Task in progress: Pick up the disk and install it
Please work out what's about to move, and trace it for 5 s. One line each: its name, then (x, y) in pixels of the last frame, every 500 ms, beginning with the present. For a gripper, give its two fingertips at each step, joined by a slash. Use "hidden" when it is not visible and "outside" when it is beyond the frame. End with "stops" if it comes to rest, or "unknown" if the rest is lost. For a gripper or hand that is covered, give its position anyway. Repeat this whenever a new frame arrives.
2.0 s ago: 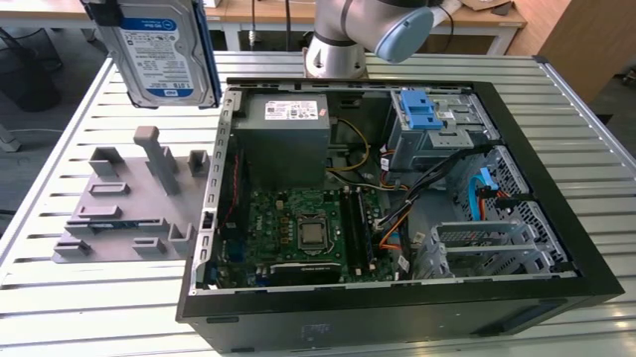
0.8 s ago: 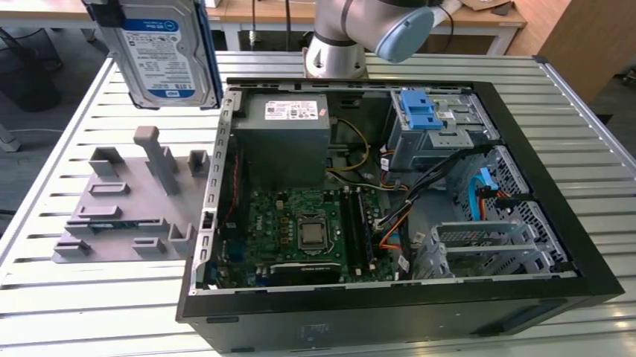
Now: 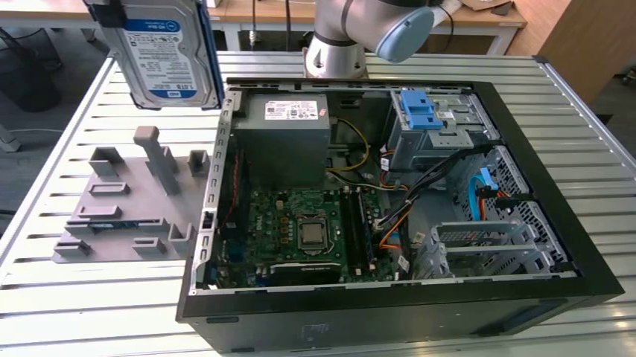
hard disk in blue caddy: (165, 44) (166, 44) (167, 44) (168, 44) (169, 45) (171, 45) (172, 46) (174, 46) (175, 46) stops
gripper: (128, 14)/(119, 26) (129, 14)/(120, 26) (130, 14)/(122, 26) (131, 14)/(123, 26) (132, 14)/(124, 27) (134, 15)/(125, 27) (135, 15)/(127, 27) (137, 15)/(129, 27) (139, 16)/(131, 28) (140, 16)/(132, 28) (145, 16)/(137, 29)

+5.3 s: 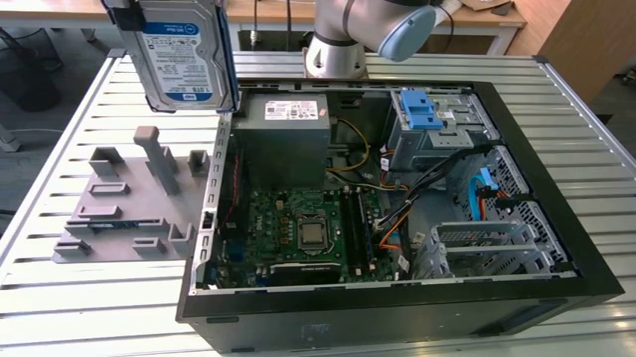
hard disk in blue caddy: (182, 48) (183, 48) (184, 48) (185, 49) (186, 49) (188, 49) (189, 50) (191, 50) stops
gripper: (145, 17)/(138, 29) (147, 17)/(139, 29) (148, 17)/(140, 29) (148, 17)/(140, 29) (149, 17)/(142, 30) (151, 17)/(143, 30) (152, 18)/(144, 30) (154, 18)/(147, 31) stops

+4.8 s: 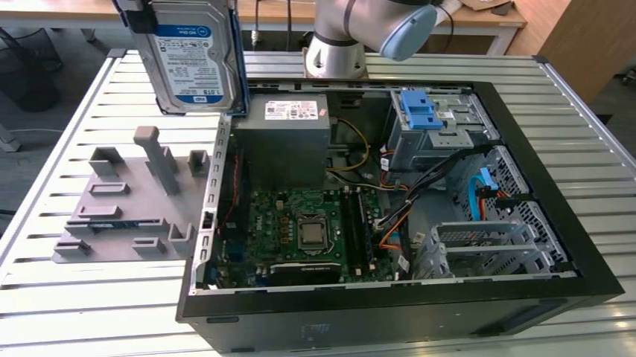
hard disk in blue caddy: (194, 51) (197, 52) (200, 54) (200, 54) (201, 54) (206, 56) (211, 58) (220, 60) (229, 62) (237, 65) (244, 67)
gripper: (157, 19)/(150, 32) (162, 21)/(156, 34) (164, 21)/(158, 34) (164, 21)/(158, 34) (165, 23)/(159, 35) (169, 24)/(162, 37) (176, 25)/(170, 38) (189, 28)/(184, 41) (197, 30)/(192, 43) (204, 32)/(199, 45) (207, 32)/(202, 46)

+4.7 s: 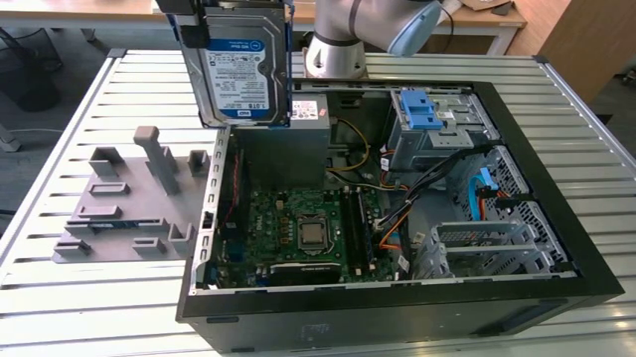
hard disk in blue caddy: (240, 65) (247, 68) (253, 70) (262, 72) (272, 74) (279, 75) (287, 77) (293, 78) stops
gripper: (207, 32)/(202, 46) (207, 33)/(202, 46) (219, 36)/(215, 50) (228, 39)/(225, 53) (237, 41)/(234, 55) (245, 42)/(243, 57) (253, 44)/(251, 58) (261, 45)/(259, 60) stops

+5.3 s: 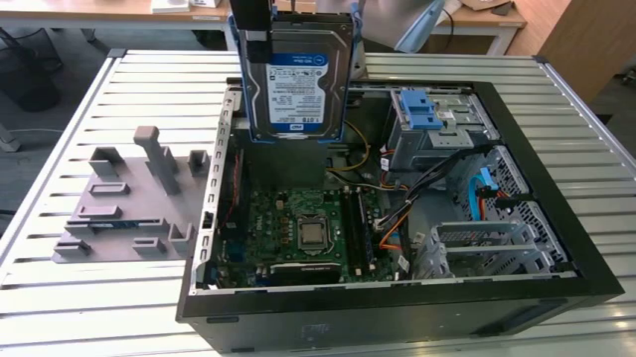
hard disk in blue caddy: (298, 78) (300, 79) (302, 79) (307, 80) (312, 81) (316, 82) (320, 84) (324, 85) (328, 86) (330, 88) (335, 89)
gripper: (266, 46)/(264, 61) (268, 46)/(266, 61) (270, 47)/(269, 62) (273, 47)/(272, 62) (278, 48)/(277, 63) (282, 49)/(281, 64) (286, 50)/(286, 65) (292, 51)/(291, 67) (295, 53)/(295, 68) stops

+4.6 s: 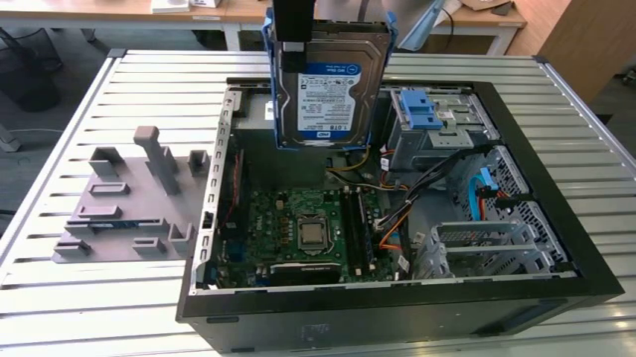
hard disk in blue caddy: (330, 88) (336, 89) (343, 89) (347, 89) (349, 89) (350, 89) (351, 89) (353, 93) (354, 98) (357, 105) (366, 113)
gripper: (296, 54)/(297, 70) (298, 54)/(298, 70) (306, 55)/(307, 71) (316, 55)/(317, 71) (318, 55)/(319, 71) (319, 55)/(320, 71) (319, 55)/(320, 71) (319, 58)/(320, 74) (320, 63)/(321, 80) (322, 72)/(323, 89) (328, 78)/(329, 97)

